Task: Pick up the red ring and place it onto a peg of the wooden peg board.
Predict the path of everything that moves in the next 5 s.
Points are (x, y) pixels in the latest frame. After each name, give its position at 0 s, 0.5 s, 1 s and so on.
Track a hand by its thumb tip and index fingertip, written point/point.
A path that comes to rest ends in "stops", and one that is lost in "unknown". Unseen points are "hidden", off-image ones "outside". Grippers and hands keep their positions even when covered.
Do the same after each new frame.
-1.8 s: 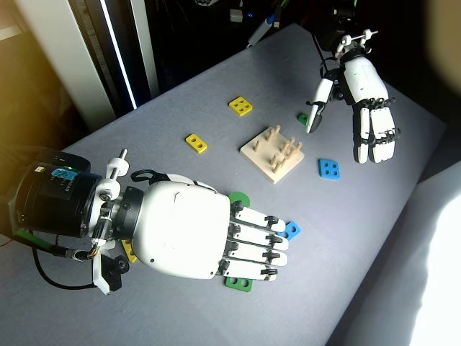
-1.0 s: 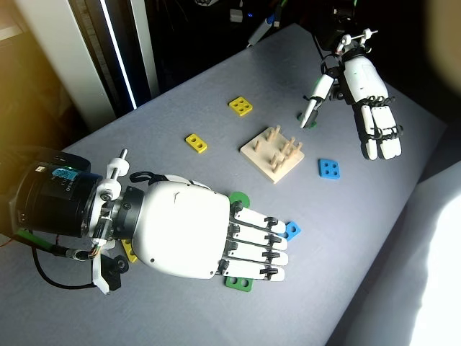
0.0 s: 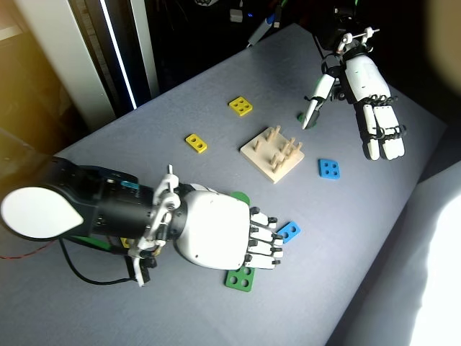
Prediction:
left robot hand: (226, 203)/(276, 225) (225, 207)/(271, 231) (224, 207)/(265, 230) (222, 203)/(259, 223) (221, 204)/(260, 223) (225, 205)/(262, 223) (228, 207)/(262, 222) (229, 206)/(262, 221) (230, 205)/(262, 221) (231, 203)/(262, 220) (232, 202)/(264, 215)

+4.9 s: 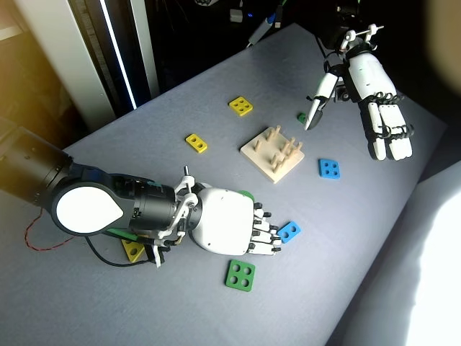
left robot hand: (232, 202)/(264, 216) (233, 203)/(264, 215) (234, 202)/(264, 213) (234, 200)/(263, 210) (233, 197)/(262, 208) (235, 198)/(263, 205) (237, 199)/(262, 202) stops

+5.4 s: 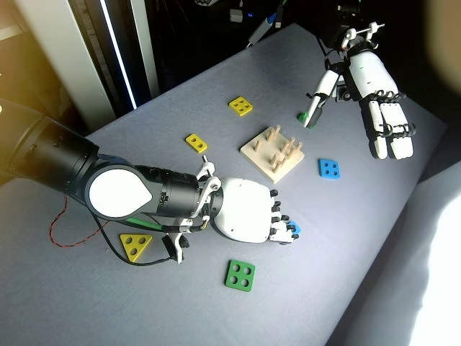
left robot hand: (240, 199)/(263, 198) (237, 194)/(260, 193) (238, 172)/(260, 169) (243, 156)/(264, 153) (249, 144)/(270, 140) (256, 133)/(277, 130) (259, 127)/(279, 122) (262, 126)/(282, 121) (262, 126)/(282, 120) (262, 128)/(283, 123) (260, 130)/(281, 125)
right robot hand: (304, 127)/(382, 159) (306, 127)/(384, 158) (307, 128)/(385, 158) (311, 129)/(388, 158) (315, 130)/(392, 158) (316, 130)/(394, 160) stops

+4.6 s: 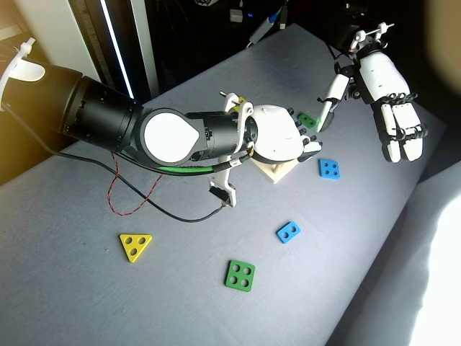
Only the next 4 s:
left robot hand: (262, 129)/(283, 123) (260, 131)/(281, 125) (258, 132)/(279, 127) (256, 135)/(277, 130) (254, 141)/(276, 136) (253, 141)/(275, 136) (252, 141)/(275, 136) (251, 141)/(274, 136) (245, 156)/(283, 175)

